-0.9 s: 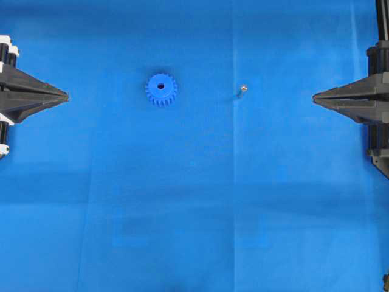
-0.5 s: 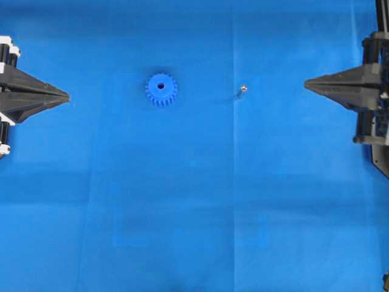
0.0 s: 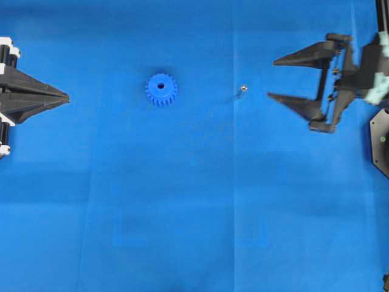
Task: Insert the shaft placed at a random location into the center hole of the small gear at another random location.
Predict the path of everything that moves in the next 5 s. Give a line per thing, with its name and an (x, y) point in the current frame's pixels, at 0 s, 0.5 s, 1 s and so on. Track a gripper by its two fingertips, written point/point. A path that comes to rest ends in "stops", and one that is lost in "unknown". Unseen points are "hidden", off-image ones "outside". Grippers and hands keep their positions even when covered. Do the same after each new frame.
small metal shaft: (242, 91) (242, 91) (242, 91) (242, 91) (229, 85) (217, 80) (194, 76) (178, 76) (162, 76) (156, 73) (158, 68)
robot's right gripper: (271, 97)/(278, 61) (247, 95)/(259, 67) (238, 98)/(248, 74) (241, 92)/(242, 88) (244, 87)/(245, 83) (230, 83)/(231, 79) (176, 75)/(177, 71) (156, 70)/(157, 66) (154, 76)/(155, 72) (154, 77)/(155, 73) (154, 67)/(155, 63)

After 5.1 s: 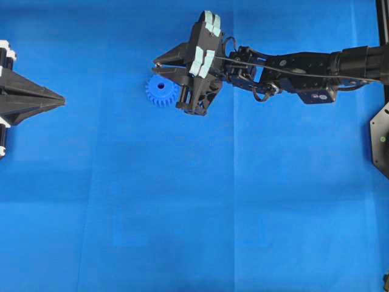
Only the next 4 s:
small metal shaft: (158, 67) (158, 73) (157, 74) (157, 66) (157, 73) (158, 79) (159, 82) (160, 85) (159, 87)
robot's right gripper: (154, 67)/(155, 63) (154, 74)/(156, 70) (154, 77)/(156, 73) (153, 67)/(154, 63) (152, 76)/(153, 73) (154, 81)/(156, 78) (155, 83)/(157, 80) (157, 86)/(159, 83) (151, 99)/(164, 70)

